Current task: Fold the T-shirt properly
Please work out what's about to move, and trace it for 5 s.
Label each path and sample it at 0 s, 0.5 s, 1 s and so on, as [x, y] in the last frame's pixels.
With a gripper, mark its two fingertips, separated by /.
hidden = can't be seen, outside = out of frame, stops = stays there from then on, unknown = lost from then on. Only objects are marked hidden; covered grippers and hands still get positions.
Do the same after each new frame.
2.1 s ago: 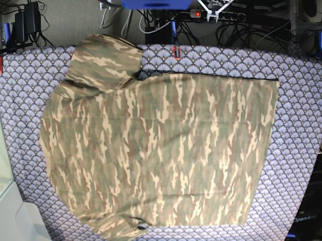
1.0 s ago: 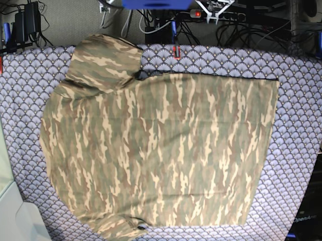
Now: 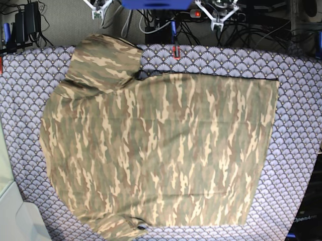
robot's left gripper: [211, 14]/[210, 14] [211, 13]/[210, 13] [216, 16]/[215, 16] [215, 25]/[214, 25] [218, 32]/[217, 31] [247, 50]/[246, 50] [263, 72]/[250, 72] [290, 97]/[280, 100] [288, 87]/[277, 89] [283, 83]/[272, 84] [283, 82]/[273, 84]
robot's right gripper: [106, 6]/[106, 6] [105, 8]/[104, 8] [100, 16]/[99, 16] [96, 23]/[95, 23] [88, 31]/[87, 31] [82, 61]/[76, 61] [77, 72]/[68, 72] [79, 78]/[70, 76] [72, 77]/[63, 77] [72, 70]/[64, 69] [75, 73]/[68, 72]

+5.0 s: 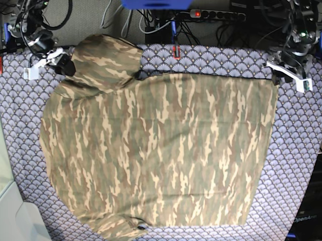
camouflage T-shirt: [152, 143] [152, 143] [152, 143] [152, 143] [152, 143] [152, 143] [152, 142] [152, 143] [152, 147] [152, 156] [151, 164]
robot's left gripper: [283, 82]/[273, 84] [290, 83]/[280, 85] [287, 82]/[278, 86] [286, 86]/[273, 90] [288, 86]/[271, 92] [284, 87]/[268, 94] [266, 89]/[263, 89] [263, 88]/[262, 88] [280, 103]/[279, 103] [280, 117]/[280, 117] [274, 133]/[274, 133]
robot's right gripper: [73, 73]/[67, 72] [89, 70]/[83, 70] [87, 66]/[87, 66] [87, 67]/[87, 67] [87, 66]/[86, 66] [87, 66]/[86, 66] [87, 66]/[86, 66] [80, 75]/[79, 76] [67, 89]/[66, 89] [65, 109]/[64, 109] [71, 129]/[70, 129]

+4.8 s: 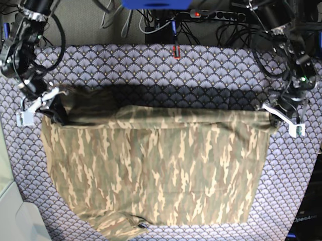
camouflage T-shirt: [151, 161] [150, 169] [151, 171] [151, 173] stops
robot's left gripper: [272, 124]/[272, 124] [271, 142]/[270, 143] [266, 167]/[265, 167] [265, 163]/[264, 163] [266, 171]/[265, 171] [271, 170]/[260, 170] [277, 154]/[251, 153] [281, 138]/[257, 140] stops
robot's right gripper: [64, 122]/[64, 122] [70, 141]/[69, 141] [69, 158]/[68, 158] [76, 169]/[75, 169] [80, 166]/[79, 166] [82, 165]/[75, 166] [59, 155]/[48, 154] [51, 130]/[42, 128] [54, 131]/[45, 128] [57, 132]/[51, 131] [55, 130]/[54, 130]

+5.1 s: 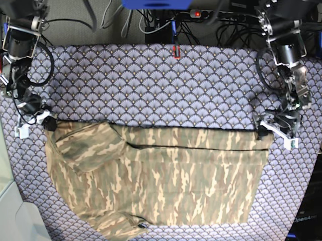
camouflage T-shirt: [151, 174] [151, 174] [151, 174] [151, 174] [151, 174] [151, 174] [155, 164] [158, 151] [158, 138] [157, 127] [157, 126]
robot's left gripper: [278, 136]/[255, 139] [271, 143]/[248, 147] [269, 144]/[248, 150] [270, 141]/[250, 149] [270, 141]/[250, 148] [265, 140]/[263, 141] [272, 130]/[271, 131] [273, 110]/[272, 110] [273, 94]/[271, 94] [278, 83]/[276, 84] [278, 82]/[276, 82]
robot's right gripper: [55, 130]/[54, 130] [55, 130]/[54, 130] [55, 130]/[54, 130] [55, 130]/[54, 130] [55, 130]/[54, 130] [56, 129]/[55, 129] [56, 122]/[54, 122] [59, 96]/[57, 96] [54, 82]/[53, 82] [49, 72]/[48, 72] [50, 70]/[49, 70]

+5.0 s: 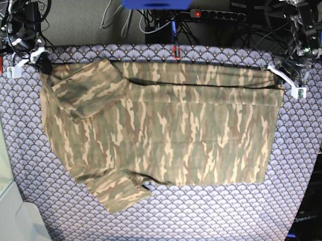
robot's left gripper: [278, 82]/[276, 82] [287, 81]/[270, 82] [310, 93]/[286, 100] [306, 131]/[281, 137] [284, 145]/[257, 146] [287, 150]/[259, 151] [282, 164]/[256, 165] [275, 159]/[250, 159] [275, 153]/[250, 152] [275, 153]/[250, 152] [273, 155]/[248, 155]
robot's right gripper: [50, 70]/[49, 70] [49, 70]/[44, 69] [28, 73]/[20, 70] [27, 128]/[17, 127] [35, 158]/[27, 153] [53, 155]/[43, 153] [68, 175]/[58, 173] [70, 164]/[59, 163] [64, 158]/[54, 156] [70, 155]/[60, 154] [68, 150]/[67, 150]

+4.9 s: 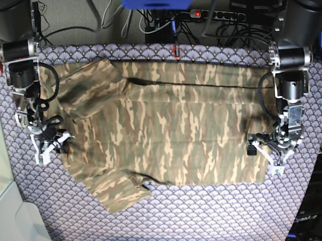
camouflage T-shirt: [157, 126] [157, 126] [157, 126] [157, 126] [157, 126] [157, 126] [157, 126] [157, 125] [156, 122] [156, 119] [157, 114]
robot's left gripper: [274, 154]/[249, 153] [277, 159]/[253, 163] [278, 165]/[253, 168] [275, 159]/[250, 163] [270, 157]/[245, 161] [268, 156]/[243, 160] [259, 157]/[250, 159] [259, 158]/[257, 158] [260, 155]/[259, 155] [258, 157]/[257, 157] [261, 145]/[260, 145]
robot's right gripper: [70, 150]/[65, 150] [69, 150]/[67, 150] [69, 149]/[68, 149] [69, 149]/[68, 149] [69, 149]/[68, 149] [69, 149]/[68, 149] [69, 149]/[68, 149] [72, 149]/[71, 149] [63, 149]/[62, 149] [60, 140]/[59, 140] [58, 126]/[56, 126]

